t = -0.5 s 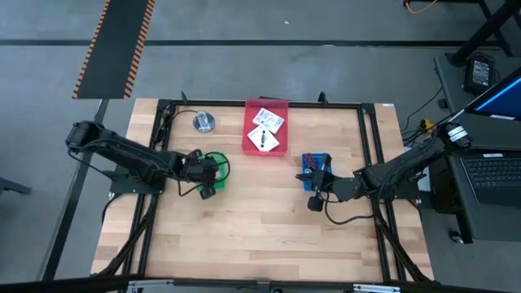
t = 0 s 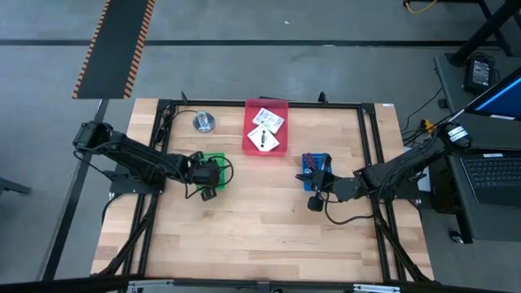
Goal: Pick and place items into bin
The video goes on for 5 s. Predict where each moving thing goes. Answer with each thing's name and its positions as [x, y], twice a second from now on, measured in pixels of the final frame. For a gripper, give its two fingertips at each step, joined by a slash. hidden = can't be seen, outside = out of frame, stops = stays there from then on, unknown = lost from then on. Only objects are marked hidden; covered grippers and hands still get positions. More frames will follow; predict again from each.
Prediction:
robot's left gripper: [212, 172]/[215, 181] [213, 171]/[216, 182] [222, 171]/[222, 177] [219, 165]/[219, 165] [211, 163]/[211, 163] [206, 160]/[206, 160] [207, 154]/[207, 155] stops
robot's right gripper: [296, 176]/[296, 176] [296, 176]/[296, 176] [297, 176]/[297, 176] [297, 176]/[297, 176] [297, 176]/[297, 176] [294, 171]/[294, 171] [288, 166]/[288, 166] [291, 158]/[291, 158] [320, 153]/[320, 153] [334, 171]/[334, 171] [334, 178]/[334, 178]

